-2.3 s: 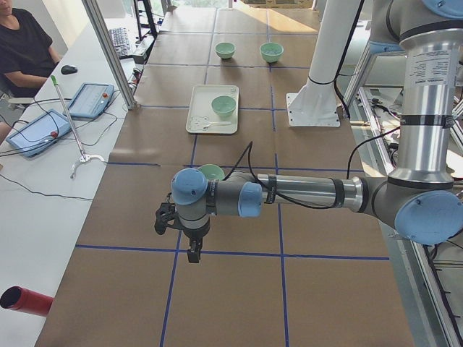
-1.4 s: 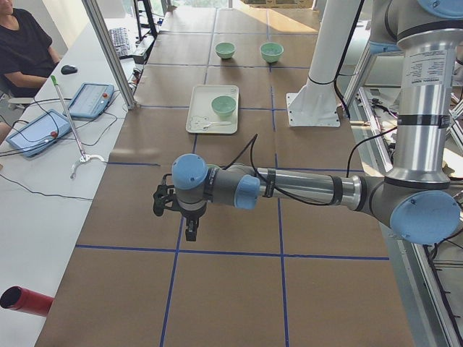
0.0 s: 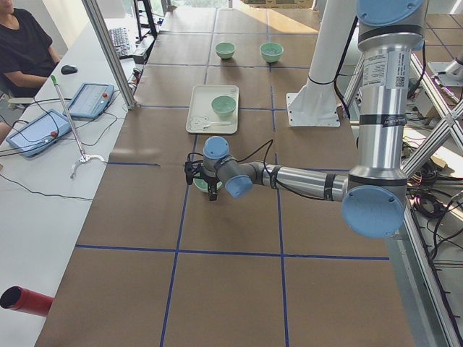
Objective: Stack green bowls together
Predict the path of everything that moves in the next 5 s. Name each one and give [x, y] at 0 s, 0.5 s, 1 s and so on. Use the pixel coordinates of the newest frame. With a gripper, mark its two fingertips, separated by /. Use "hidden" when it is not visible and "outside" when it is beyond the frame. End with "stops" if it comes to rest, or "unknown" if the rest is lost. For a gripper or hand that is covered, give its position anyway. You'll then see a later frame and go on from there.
green bowl: [208, 183] [209, 184] [209, 182] [198, 158] [193, 138] [195, 121] [197, 104] [200, 97] [203, 95] [209, 97] [216, 99]
green bowl: [225, 50] [225, 50] [225, 50] [225, 50] [225, 50] [225, 50] [225, 50] [226, 51] [226, 52] [222, 48] [218, 43]
robot's left gripper: [211, 198]/[209, 180] [213, 199]/[212, 184] [214, 194]/[214, 193] [209, 181]/[208, 180] [195, 138]/[195, 137] [201, 114]/[200, 113] [204, 108]/[203, 107] [205, 104]/[205, 104] [210, 102]/[210, 101] [221, 103]/[220, 102] [226, 107]/[226, 106]
robot's right gripper: [229, 1]/outside [227, 3]/outside [227, 4]/outside [225, 12]/[226, 7] [223, 30]/[223, 23] [226, 39]/[226, 32] [225, 46]/[225, 39] [226, 50]/[226, 44] [227, 48]/[226, 48] [223, 42]/[223, 42] [218, 38]/[218, 38]

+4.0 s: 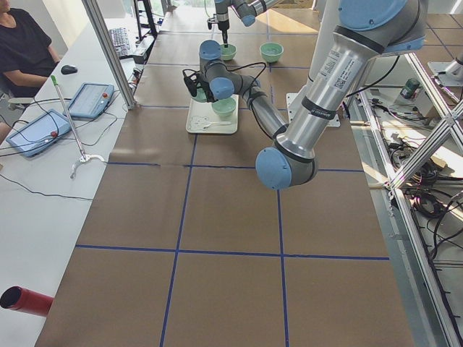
green bowl: [203, 95] [209, 97] [215, 99] [221, 101] [222, 102] stops
green bowl: [226, 52] [222, 48] [218, 44] [214, 40] hidden hidden hidden hidden hidden hidden hidden
robot's left gripper: [209, 102]/[209, 101] [220, 103]/[219, 102] [226, 106]/[225, 106] [227, 108]/[226, 107] [230, 110]/[224, 99] [217, 109]/[212, 95] [199, 118]/[197, 103] [186, 128]/[186, 112] [183, 132]/[184, 116] stops
robot's right gripper: [227, 48]/[226, 48] [223, 43]/[223, 42] [218, 38]/[218, 38] [217, 37]/[217, 37] [214, 37]/[214, 36] [211, 48]/[211, 48] [219, 70]/[219, 70] [230, 86]/[230, 86] [232, 90]/[232, 90] [228, 90]/[228, 89] [226, 91]/[226, 90]

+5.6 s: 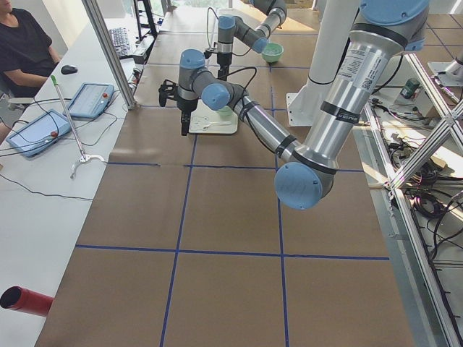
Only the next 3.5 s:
robot's left gripper: [184, 135]/[185, 119] [182, 136]/[184, 120] [171, 161]/[179, 145] [168, 207]/[180, 187] [189, 241]/[199, 217] [194, 245]/[202, 220] stops
robot's right gripper: [221, 90]/[225, 85] [212, 72]/[215, 65] [210, 41]/[209, 32] [211, 15]/[208, 8] [216, 3]/outside [224, 3]/outside [227, 4]/outside [230, 3]/outside

